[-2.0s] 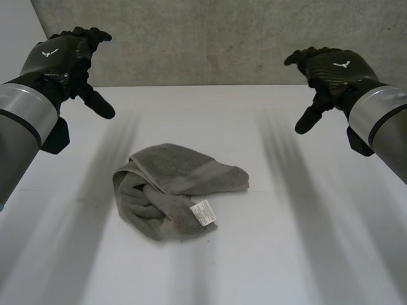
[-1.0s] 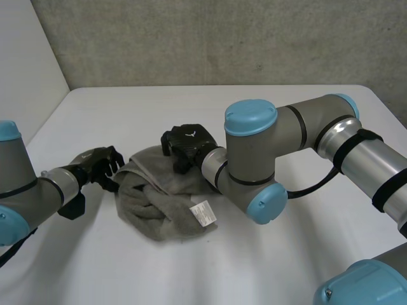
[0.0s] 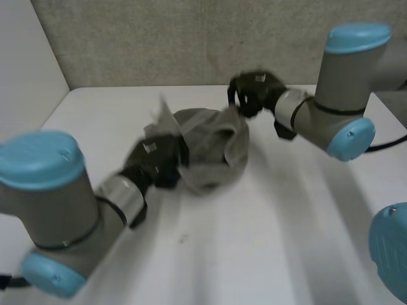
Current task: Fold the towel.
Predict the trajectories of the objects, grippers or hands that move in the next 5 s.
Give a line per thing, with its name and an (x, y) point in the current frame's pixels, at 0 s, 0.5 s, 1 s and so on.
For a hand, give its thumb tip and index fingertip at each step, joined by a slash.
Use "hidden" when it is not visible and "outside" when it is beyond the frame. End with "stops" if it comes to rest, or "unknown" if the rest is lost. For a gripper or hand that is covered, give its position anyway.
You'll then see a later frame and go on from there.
gray towel: (200, 147) (216, 189) (220, 193) (222, 193) (222, 193) (220, 196) (219, 199) (218, 201) (219, 201) (222, 83) (223, 127)
left robot hand: (175, 181)/(185, 163) (244, 273)/(261, 234) (199, 191)/(212, 149) (208, 170)/(219, 140) (223, 165)/(231, 148) (201, 165)/(209, 149) (179, 165)/(187, 150) (164, 169)/(173, 156) (165, 176)/(174, 163) outside (155, 186)/(163, 169)
right robot hand: (244, 114)/(231, 104) (272, 130)/(259, 121) (280, 129)/(266, 119) (282, 129)/(267, 119) (278, 135)/(263, 123) (261, 165)/(244, 138) (244, 194)/(224, 154) (247, 193)/(230, 164) (256, 179)/(242, 164) outside (272, 149)/(259, 139)

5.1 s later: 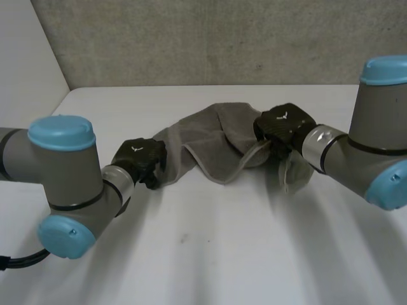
gray towel: (223, 145) (235, 147) (248, 150) (261, 152) (213, 179) (229, 65) (206, 133) (198, 159) stops
left robot hand: (155, 186)/(163, 169) (146, 167)/(154, 152) (138, 149)/(145, 134) (130, 131)/(136, 117) (119, 164)/(130, 151) (116, 48)/(128, 39) (127, 144)/(137, 131) (131, 179)/(142, 164) (133, 182)/(145, 166) (128, 175)/(140, 159) (122, 172)/(132, 157)
right robot hand: (272, 149)/(259, 139) (287, 127)/(271, 117) (301, 105)/(284, 94) (315, 84)/(296, 72) (301, 145)/(283, 135) (312, 37)/(300, 29) (284, 150)/(270, 143) (283, 187)/(270, 180) (292, 188)/(280, 179) (294, 188)/(282, 179) (299, 179)/(288, 169)

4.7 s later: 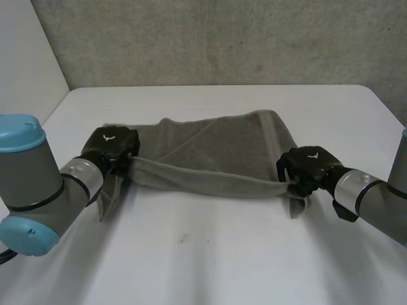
gray towel: (201, 158) (197, 156) (194, 154) (202, 126) (209, 103) (200, 118) (203, 135) (205, 153) (207, 153) (209, 180) (209, 168)
left robot hand: (125, 170)/(135, 156) (120, 173)/(130, 158) (116, 175)/(125, 160) (115, 113)/(123, 97) (114, 69)/(121, 52) (113, 152)/(121, 137) (115, 165)/(125, 147) (117, 177)/(128, 158) (102, 186)/(113, 169) (69, 229)/(95, 203) (91, 177)/(109, 156)
right robot hand: (293, 190)/(282, 180) (302, 172)/(292, 161) (311, 154)/(302, 142) (319, 94)/(309, 79) (323, 52)/(312, 33) (304, 132)/(292, 122) (318, 151)/(306, 142) (331, 170)/(321, 161) (336, 169)/(326, 159) (358, 215)/(342, 207) (335, 167)/(321, 154)

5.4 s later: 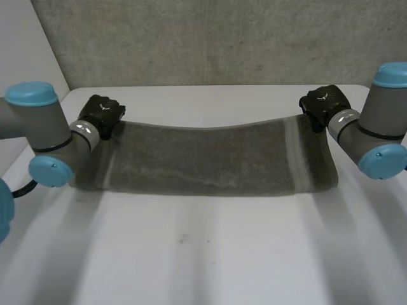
gray towel: (209, 159) (206, 166) (205, 167) (205, 167) (205, 167) (207, 167) (218, 169) (229, 171) (227, 173) (207, 177) (207, 176)
left robot hand: (108, 136)/(120, 118) (112, 148)/(131, 108) (107, 170)/(128, 118) (105, 183)/(127, 130) (106, 185)/(126, 132) (103, 185)/(123, 131) (102, 184)/(122, 130) (101, 183)/(121, 129) (101, 182)/(121, 128) (104, 182)/(123, 128) (167, 182)/(184, 126)
right robot hand: (316, 130)/(304, 112) (322, 145)/(303, 108) (328, 176)/(310, 148) (339, 190)/(325, 172) (348, 188)/(335, 167) (323, 186)/(310, 162) (293, 162)/(281, 142) (263, 138)/(252, 123) (228, 143)/(211, 120) (186, 190)/(151, 142) (260, 205)/(238, 168)

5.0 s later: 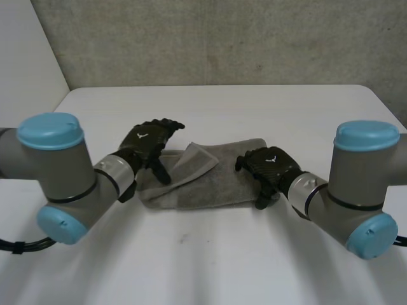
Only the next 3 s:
gray towel: (207, 176) (206, 175) (203, 175) (196, 182) (188, 188) stops
left robot hand: (167, 182)/(184, 126) (162, 177)/(170, 130) (154, 173)/(156, 131) (135, 172)/(139, 124) (116, 172)/(121, 117) (135, 187)/(140, 133) (153, 202)/(158, 149)
right robot hand: (260, 205)/(238, 168) (264, 203)/(243, 175) (260, 202)/(238, 179) (223, 205)/(192, 172) (185, 208)/(146, 165) (199, 201)/(165, 156) (214, 194)/(185, 148)

